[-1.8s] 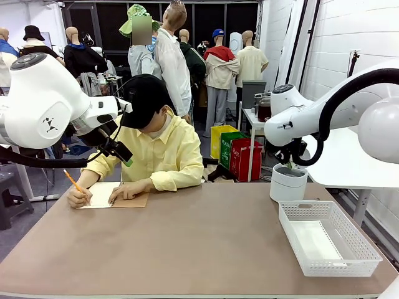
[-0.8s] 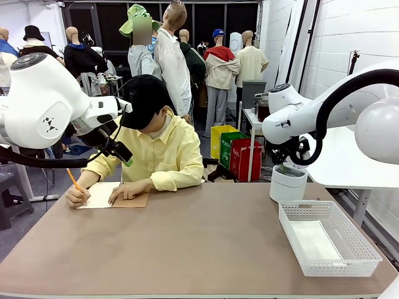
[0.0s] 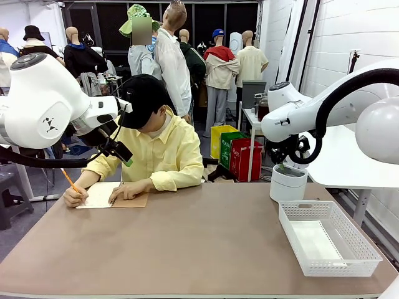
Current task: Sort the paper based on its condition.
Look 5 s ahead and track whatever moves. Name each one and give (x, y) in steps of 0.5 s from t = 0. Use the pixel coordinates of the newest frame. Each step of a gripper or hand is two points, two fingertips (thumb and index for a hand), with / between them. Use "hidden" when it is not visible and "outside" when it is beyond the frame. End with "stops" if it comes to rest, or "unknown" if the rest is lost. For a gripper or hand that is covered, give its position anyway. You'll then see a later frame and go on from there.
orange pencil: (74, 187) (72, 187) (72, 187) (72, 186) (85, 187) (117, 190) (148, 194) (167, 196) stops
hand on the left: (83, 197)/(82, 202) (81, 197)/(80, 202) (80, 197)/(79, 202) (78, 196)/(76, 201) (80, 196)/(76, 200) (89, 195)/(81, 202) (99, 195)/(86, 205) (105, 194)/(93, 205) (108, 193)/(104, 201) (107, 197)/(102, 204) (108, 197)/(101, 204)
hand on the right: (114, 189)/(109, 202) (114, 189)/(109, 202) (114, 189)/(109, 202) (114, 189)/(109, 202) (121, 189)/(117, 201) (137, 189)/(137, 198) (154, 189)/(156, 195) (164, 189)/(169, 194) (164, 190)/(169, 195) (137, 189)/(137, 199) (120, 189)/(114, 204)
robot's right gripper: (303, 160)/(283, 169) (303, 160)/(283, 169) (303, 160)/(283, 169) (296, 151)/(276, 158) (276, 146)/(257, 152) (259, 146)/(243, 152) (260, 146)/(243, 152) (251, 144)/(235, 150) (240, 144)/(226, 152) (234, 154)/(221, 164) (229, 158)/(216, 168)

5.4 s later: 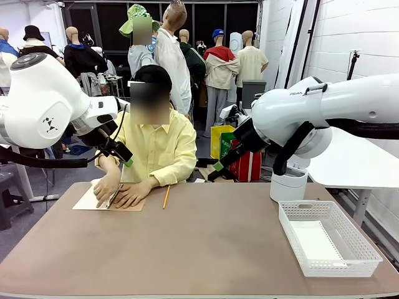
white notebook page: (104, 191) (107, 188) (118, 179) (121, 175) (124, 171) (128, 168) (133, 167) (135, 171) (141, 170) (143, 169) (144, 168)
hand on the left: (109, 197)/(98, 207) (116, 192)/(108, 200) (137, 178)/(131, 184) (141, 172)/(135, 178) (144, 165)/(139, 172) (142, 158)/(139, 164) (137, 154)/(134, 162) (134, 161)/(131, 167) (141, 160)/(139, 167) (140, 163)/(143, 172) (142, 167)/(147, 177)
hand on the right: (120, 190)/(114, 203) (121, 191)/(115, 203) (121, 191)/(115, 203) (121, 191)/(115, 203) (121, 191)/(115, 203) (121, 191)/(115, 203) (125, 185)/(119, 197) (145, 163)/(139, 172) (154, 171)/(151, 175) (153, 167)/(147, 171) (147, 160)/(138, 167)

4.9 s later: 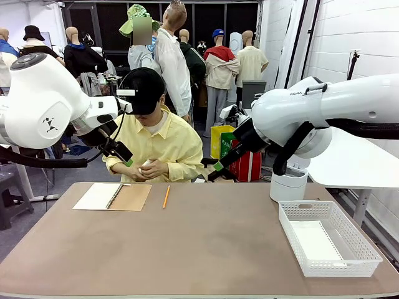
white notebook page: (144, 168) hidden hidden hidden hidden hidden hidden hidden (147, 161) (152, 166) (159, 172)
hand on the left: (142, 168)/(147, 178) (140, 164)/(144, 172) (137, 161)/(142, 166) (135, 161)/(139, 166) (134, 161)/(138, 165) (135, 158)/(140, 157) (136, 156)/(143, 150) (133, 157)/(138, 153) (127, 162)/(129, 165) (124, 164)/(124, 170) (121, 164)/(122, 172)
hand on the right: (148, 161)/(138, 168) (146, 157)/(138, 165) (144, 154)/(137, 163) (139, 155)/(133, 161) (136, 156)/(130, 160) (137, 155)/(129, 160) (137, 153)/(129, 160) (140, 154)/(132, 161) (143, 158)/(138, 163) (149, 163)/(145, 169) (156, 170)/(154, 176)

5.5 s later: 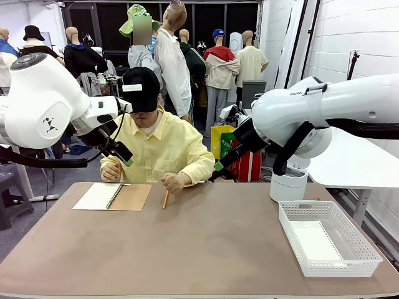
white notebook page: (167, 179) (170, 201) (174, 223) (176, 236) stops
hand on the left: (118, 164)/(120, 173) (117, 165)/(119, 174) (116, 166)/(117, 176) (126, 162)/(128, 171) (147, 155)/(149, 162) (140, 164)/(139, 171) (132, 174)/(129, 180) (128, 180)/(124, 185) stops
hand on the right: (164, 177)/(163, 183) (173, 180)/(174, 185) (182, 183)/(184, 186) (188, 184)/(191, 188) outside outside outside outside outside outside outside
robot's right gripper: (229, 158)/(216, 168) (229, 158)/(216, 168) (229, 158)/(216, 168) (229, 158)/(216, 168) (228, 159)/(215, 169) (210, 170)/(198, 183) (204, 181)/(193, 196) (204, 180)/(193, 194) (193, 199)/(183, 214) (186, 214)/(177, 231) (181, 218)/(172, 236)

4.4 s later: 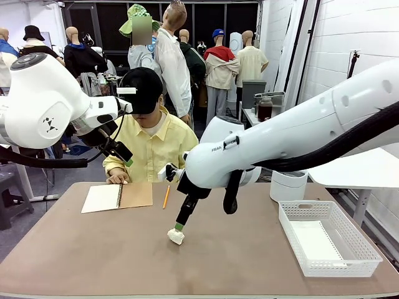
white notebook page: (176, 236) (176, 236) (176, 236) (176, 236) (176, 236) (176, 236) (176, 237) (176, 235) (190, 222) (215, 202) (241, 181)
robot's right gripper: (187, 212)/(177, 229) (183, 218)/(173, 235) (181, 220)/(172, 237) (182, 223)/(174, 240) (182, 227)/(173, 244) (180, 227)/(171, 244) (180, 232)/(172, 244) (176, 235)/(173, 240) (189, 219)/(188, 219) (240, 180)/(239, 180) (251, 175)/(251, 175)

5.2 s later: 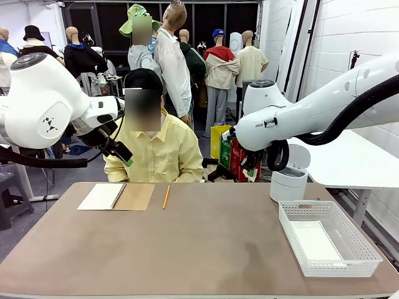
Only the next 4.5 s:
white notebook page: (251, 173) (257, 173) (273, 161) (282, 159) (287, 162) (288, 166) (288, 171) hidden hidden hidden
robot's right gripper: (251, 175)/(251, 175) (258, 175)/(258, 175) (277, 162)/(277, 162) (283, 160)/(283, 160) (290, 163)/(290, 164) (293, 167)/(293, 168) (296, 166)/(292, 170) (299, 161)/(288, 171) (301, 156)/(286, 169) (301, 157)/(286, 169)

